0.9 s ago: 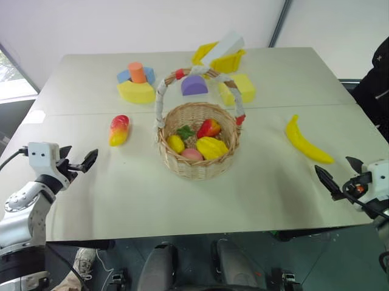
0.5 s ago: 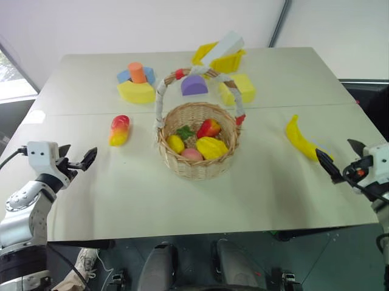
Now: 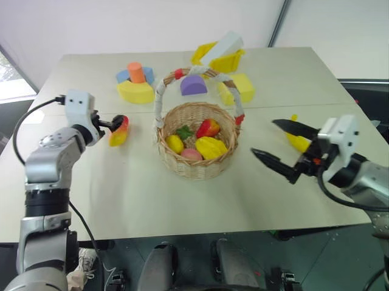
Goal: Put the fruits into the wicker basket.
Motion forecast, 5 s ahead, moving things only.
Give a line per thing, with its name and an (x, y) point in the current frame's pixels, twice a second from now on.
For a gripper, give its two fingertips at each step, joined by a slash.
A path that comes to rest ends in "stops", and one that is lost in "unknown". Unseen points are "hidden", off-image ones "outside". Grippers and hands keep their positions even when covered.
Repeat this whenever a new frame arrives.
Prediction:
red and yellow mango: (119, 130) (119, 130) (128, 128) (155, 123) (191, 132) (195, 130) stops
yellow banana: (305, 143) (305, 143) (305, 143) (305, 143) (305, 143) (305, 143) (304, 144) (307, 142) (196, 126) (195, 138) (194, 137)
left gripper: (97, 112)/(123, 116) (109, 124)/(130, 130) (119, 122)/(137, 127) (151, 113)/(168, 127) (192, 116)/(207, 137) (209, 128)/(222, 154) (212, 133)/(225, 161) (168, 129)/(181, 151) (153, 136)/(167, 157) (155, 135)/(171, 156) (169, 130)/(183, 153)
right gripper: (250, 149)/(272, 121) (196, 145)/(213, 110) (189, 154)/(204, 118) (216, 144)/(233, 112) (247, 143)/(268, 120) (283, 146)/(308, 134) (294, 147)/(308, 139) (295, 147)/(307, 136) (189, 135)/(196, 118) (190, 139)/(199, 111) (230, 127)/(249, 112)

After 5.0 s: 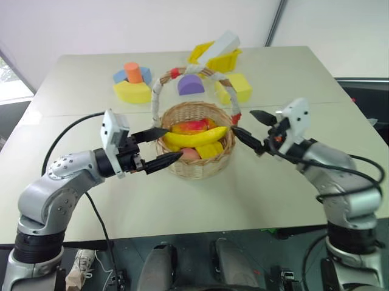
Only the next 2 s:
red and yellow mango: (193, 129) (196, 126) (297, 104) (317, 106) (316, 107)
yellow banana: (194, 137) (198, 132) (289, 107) (311, 107) (310, 108)
wicker basket: (199, 133) (203, 129) (300, 102) (321, 105) (321, 105)
left gripper: (169, 130)/(183, 153) (174, 132)/(189, 153) (184, 131)/(197, 154) (175, 129)/(189, 150) (134, 135)/(151, 149)
right gripper: (230, 127)/(249, 112) (234, 118)/(243, 113) (334, 105)/(342, 102) (339, 113)/(355, 112) (292, 152)/(314, 139)

